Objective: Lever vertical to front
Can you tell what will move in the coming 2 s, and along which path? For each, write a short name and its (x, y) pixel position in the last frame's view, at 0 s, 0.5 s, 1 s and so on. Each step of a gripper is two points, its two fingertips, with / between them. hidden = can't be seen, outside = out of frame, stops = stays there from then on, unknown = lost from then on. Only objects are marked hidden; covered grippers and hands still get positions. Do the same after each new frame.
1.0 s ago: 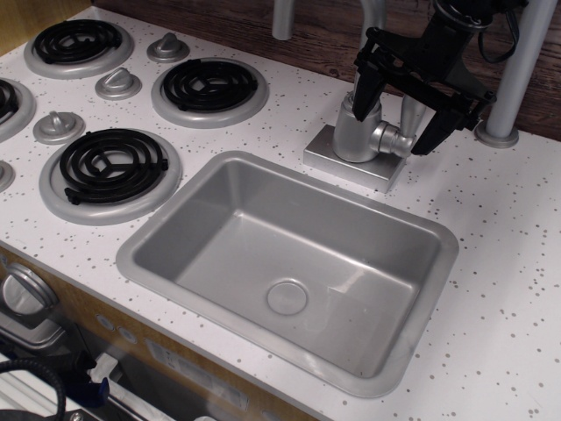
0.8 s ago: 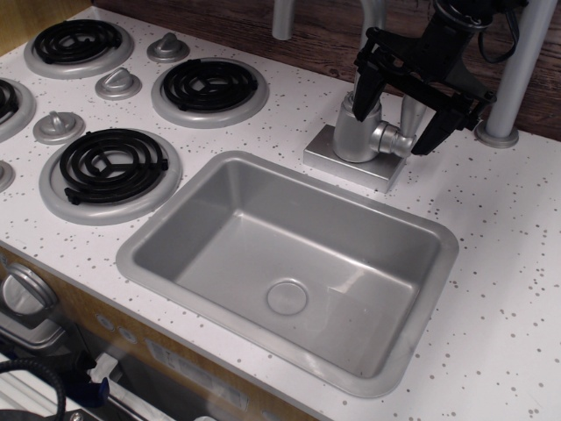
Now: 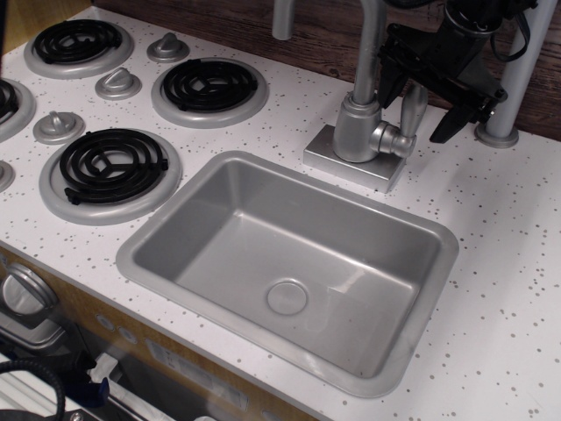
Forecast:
silver faucet lever: (409, 121) (409, 121) (408, 124) (397, 142) (390, 161)
black robot gripper: (383, 106)/(436, 140) (393, 98)/(433, 125) (395, 100)/(423, 118) (377, 138)/(405, 155) (367, 169)/(395, 183)

